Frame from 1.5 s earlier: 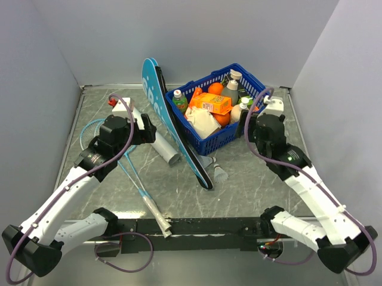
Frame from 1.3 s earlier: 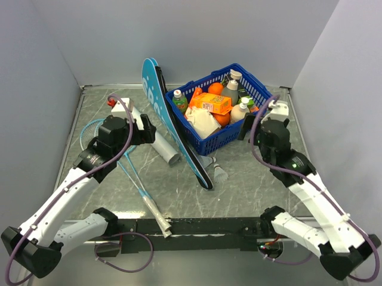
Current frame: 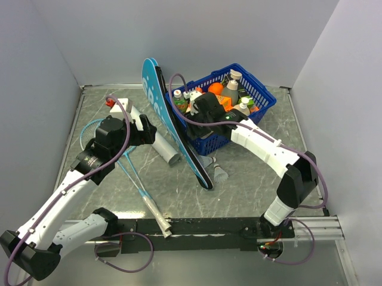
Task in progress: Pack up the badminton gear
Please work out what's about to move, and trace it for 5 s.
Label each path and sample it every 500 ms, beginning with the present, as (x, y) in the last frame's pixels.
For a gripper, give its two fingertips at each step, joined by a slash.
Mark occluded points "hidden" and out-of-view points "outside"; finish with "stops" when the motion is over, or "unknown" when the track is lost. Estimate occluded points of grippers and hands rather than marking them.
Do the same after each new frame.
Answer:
blue shopping basket with groceries: (220, 108) (226, 104) (232, 100) (239, 95) (252, 89) (259, 88) (268, 88) (276, 88) (281, 89) stops
blue SPORT racket bag: (174, 122) (176, 122) (179, 122) (181, 124) (180, 130) stops
white shuttlecock: (220, 173) hidden hidden hidden (229, 162) (228, 159) stops
white shuttlecock: (207, 161) (210, 160) (212, 158) (215, 157) (219, 155) stops
robot's left gripper: (134, 127)/(156, 128) (134, 128)/(156, 128) (134, 128)/(156, 128) (134, 128)/(156, 128) (136, 128)/(157, 128) (139, 129)/(159, 130) (141, 130)/(161, 131) (142, 131)/(162, 132) (136, 130)/(157, 130) (127, 131)/(148, 126) (125, 131)/(141, 119)
robot's right gripper: (188, 135)/(196, 130) (192, 134)/(194, 132) (192, 129)/(195, 128) (206, 110)/(209, 110) (217, 100)/(220, 100) (221, 96)/(224, 96) (232, 95)/(235, 95) (239, 91)/(242, 92) (243, 86)/(255, 89) (214, 116)/(230, 114) (204, 149)/(218, 145)

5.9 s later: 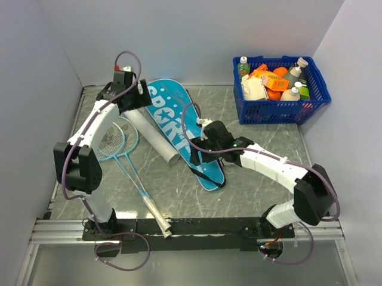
blue SPORT racket bag: (180, 130) (180, 130) (180, 130) (181, 130) (182, 130) (189, 126) (191, 124) stops
white shuttlecock tube: (150, 133) (150, 133) (150, 133) (149, 133) (146, 133) (144, 135) (146, 140) (147, 143) (147, 143) (150, 145) (154, 148)
blue badminton racket: (122, 170) (122, 170) (122, 170) (122, 170) (119, 172) (108, 185) (103, 197) (103, 200) stops
blue badminton racket: (131, 165) (131, 165) (131, 165) (131, 165) (128, 168) (113, 184) (106, 194) (106, 196) stops
robot's left gripper: (130, 108)/(149, 103) (128, 98)/(148, 99) (134, 103)/(149, 105) (134, 105)/(148, 108) (138, 110)/(146, 111) (142, 121)/(146, 122) (150, 123)/(160, 125) (149, 120)/(164, 128) (160, 128)/(172, 141) (164, 135)/(173, 147) (169, 136)/(175, 146)
robot's right gripper: (190, 161)/(203, 156) (167, 162)/(177, 162) (163, 158)/(170, 160) (163, 162)/(171, 164) (158, 164)/(166, 166) (173, 143)/(181, 146) (178, 129)/(188, 133) (198, 132)/(210, 134) (201, 144)/(214, 144) (201, 153)/(213, 153) (202, 154)/(213, 153)

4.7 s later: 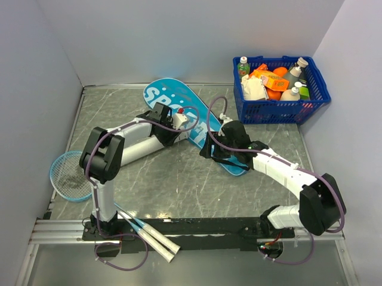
white shuttlecock tube: (152, 145) (156, 151) (170, 173) (171, 182) (172, 191) (172, 193) (171, 193) (170, 194) (171, 194) (170, 195) (172, 198)
robot's left gripper: (167, 137)/(172, 144) (179, 131)/(185, 143) (195, 153)/(201, 167) (195, 167)/(201, 181) (199, 175)/(204, 190) (196, 171)/(203, 186) (194, 170)/(202, 185) (194, 171)/(202, 186) (193, 172)/(201, 186) (193, 172)/(201, 187) (195, 177)/(202, 192)
robot's right gripper: (200, 153)/(212, 153) (206, 152)/(218, 151) (223, 159)/(234, 154) (219, 168)/(225, 164) (210, 165)/(214, 162) (210, 169)/(213, 167) (211, 170)/(211, 170) (211, 169)/(211, 169) (217, 160)/(217, 160) (232, 141)/(232, 141) (268, 146)/(268, 146)

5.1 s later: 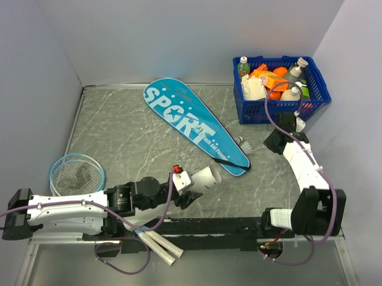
blue SPORT racket bag: (191, 123) (191, 123) (191, 123) (191, 123) (191, 123) (191, 123) (188, 124) (182, 127) (176, 129) stops
white shuttlecock tube: (172, 198) (171, 200) (171, 200) (169, 202) (167, 204) stops
robot's left gripper: (195, 177)/(203, 193) (194, 179)/(202, 194) (194, 178)/(202, 194) (192, 179)/(200, 194) (190, 180)/(198, 194) stops
robot's right gripper: (269, 147)/(269, 147) (270, 153)/(272, 155) (261, 136)/(266, 140) (232, 115)/(238, 117) (231, 120)/(231, 120) (236, 131)/(236, 131) (234, 140)/(234, 140) (212, 148)/(212, 148) (231, 136)/(239, 138) (246, 143)/(257, 147) (243, 144)/(252, 148)

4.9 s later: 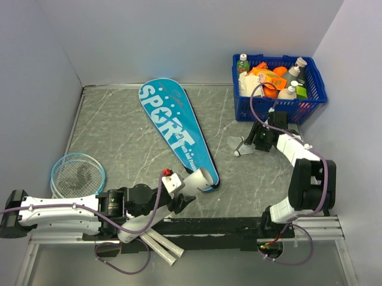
white shuttlecock tube: (166, 204) (166, 205) (166, 205) (169, 198) (173, 182) (176, 178) (173, 178) stops
white shuttlecock: (244, 150) (240, 153) (239, 152) (241, 149) (240, 151) (233, 159) (226, 163) hidden hidden hidden hidden
robot's left gripper: (187, 181)/(196, 196) (187, 181)/(196, 196) (187, 181)/(196, 196) (195, 179)/(202, 195) (199, 164)/(205, 180) (202, 162)/(207, 177) (201, 162)/(206, 177) (200, 166)/(205, 182) (196, 166)/(202, 183) (194, 163)/(201, 179) (194, 162)/(200, 179)
robot's right gripper: (245, 143)/(255, 147) (241, 146)/(244, 148) (243, 149)/(243, 149) (241, 145)/(241, 145) (243, 149)/(243, 149) (236, 156)/(236, 156) (229, 162)/(229, 162) (215, 165)/(215, 165) (200, 170)/(200, 170) (208, 160)/(216, 157) (232, 139)/(246, 138)

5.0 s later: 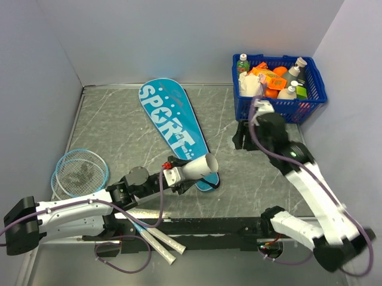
white shuttlecock: hidden hidden hidden hidden (235, 125) (229, 131) (221, 143) (220, 153) (216, 157) hidden hidden
robot's right gripper: (233, 139)/(246, 138) (227, 143)/(240, 139) (231, 140)/(241, 135) (239, 136)/(240, 135) (242, 130)/(242, 130) (241, 120)/(241, 120) (228, 142)/(228, 142) (228, 155)/(228, 155) (217, 156)/(217, 156) (205, 161)/(205, 161) (198, 162)/(202, 159)

